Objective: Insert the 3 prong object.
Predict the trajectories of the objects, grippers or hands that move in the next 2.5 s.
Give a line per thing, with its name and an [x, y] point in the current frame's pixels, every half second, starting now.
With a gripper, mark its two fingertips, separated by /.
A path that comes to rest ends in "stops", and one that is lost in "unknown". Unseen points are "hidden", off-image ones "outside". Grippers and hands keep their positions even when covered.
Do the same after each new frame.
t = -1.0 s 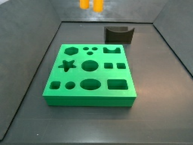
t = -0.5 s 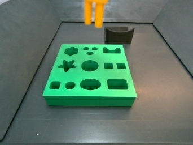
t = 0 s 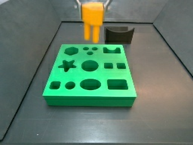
orange three-prong object: [93, 19] [91, 29] [90, 33] [89, 35] [90, 37] [90, 39]
gripper: [98, 18]/[86, 18] [97, 29]/[85, 28] [95, 33]/[84, 31] [94, 35]/[85, 32] [95, 38]/[85, 34] [94, 41]/[85, 38]

